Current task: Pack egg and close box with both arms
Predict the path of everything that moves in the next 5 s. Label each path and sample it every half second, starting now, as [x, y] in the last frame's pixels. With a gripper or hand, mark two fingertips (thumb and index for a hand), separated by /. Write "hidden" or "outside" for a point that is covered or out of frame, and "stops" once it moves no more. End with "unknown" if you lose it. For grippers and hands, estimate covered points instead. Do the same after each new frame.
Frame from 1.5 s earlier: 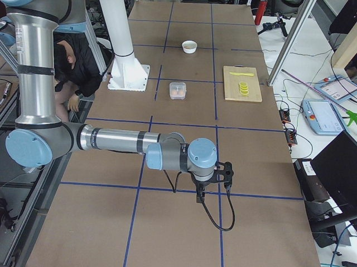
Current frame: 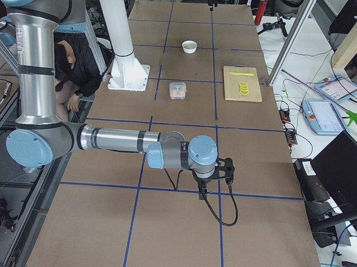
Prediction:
left gripper: [211, 11]/[213, 11] [204, 22]/[206, 22] [197, 34]/[199, 33] [190, 45]/[192, 44] [189, 47]/[191, 46] [188, 48]/[191, 47] stops
right gripper: [203, 200]/[203, 197] [203, 199]/[203, 196] [203, 199]/[203, 196] [203, 198]/[203, 195] [203, 197]/[203, 194] [204, 196]/[204, 193] [204, 194]/[204, 191] [205, 192]/[205, 189] [206, 189]/[206, 186] stops
hand on the right: [69, 108]/[73, 111] [68, 108]/[72, 111] [68, 108]/[72, 111] [68, 108]/[71, 111] [67, 109]/[71, 112] [67, 109]/[71, 112] [68, 109]/[72, 112] [67, 104]/[70, 108] [64, 93]/[63, 97] [66, 81]/[62, 84] [68, 77]/[64, 79]

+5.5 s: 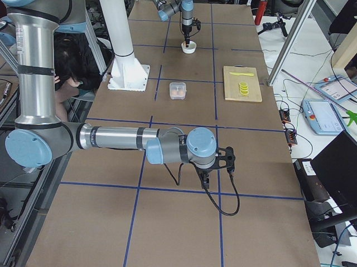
brown egg: [187, 46] [186, 53] [185, 60] [183, 67] [181, 74] [178, 81] [179, 85] [181, 87] [181, 87] hidden hidden
left gripper: [186, 46]/[189, 45] [185, 53]/[189, 52] [183, 59]/[188, 60] [182, 66]/[187, 68] [179, 73]/[185, 75] [176, 80]/[182, 81] [177, 81]/[183, 81] [178, 80]/[184, 79] [185, 70]/[191, 69] [194, 58]/[198, 57] [202, 45]/[205, 45]
right gripper: [205, 189]/[205, 186] [205, 189]/[205, 186] [205, 189]/[205, 186] [205, 189]/[205, 186] [206, 189]/[206, 186] [206, 189]/[206, 186] [206, 189]/[206, 186] [206, 187]/[206, 184] [207, 172]/[207, 170] [200, 155]/[201, 153] [191, 137]/[192, 135]

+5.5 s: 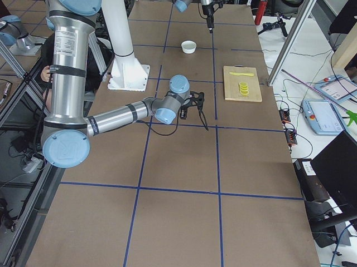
left gripper: [210, 33]/[213, 32] [212, 27]/[214, 27] [213, 22]/[215, 21] [211, 18]/[213, 17] [208, 14]/[210, 13] outside outside outside outside outside outside
right gripper: [182, 120]/[184, 118] [179, 105]/[180, 103] [175, 91]/[177, 89] [179, 82]/[181, 81] [183, 73]/[186, 73] [193, 85]/[196, 84] [205, 109]/[209, 107] [216, 132]/[220, 130] [210, 150]/[214, 148] [205, 168]/[208, 166] [200, 185]/[202, 182]

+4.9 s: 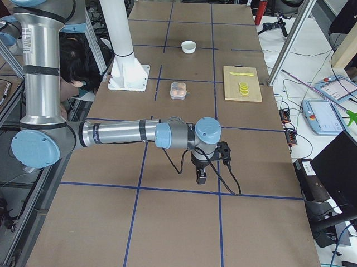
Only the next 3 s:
right gripper: [200, 184]/[202, 181] [199, 190]/[200, 187] [198, 195]/[199, 192] stops
hand on the left: outside outside [64, 105]/[67, 112] [69, 92]/[69, 95] [74, 79]/[71, 77] [72, 76]/[67, 72] [67, 77]/[62, 75]
hand on the right: [75, 81]/[71, 82] [75, 81]/[71, 82] [77, 83]/[74, 84] [82, 90]/[80, 94] [87, 97]/[87, 103] [90, 99]/[89, 106] [90, 99]/[89, 105]

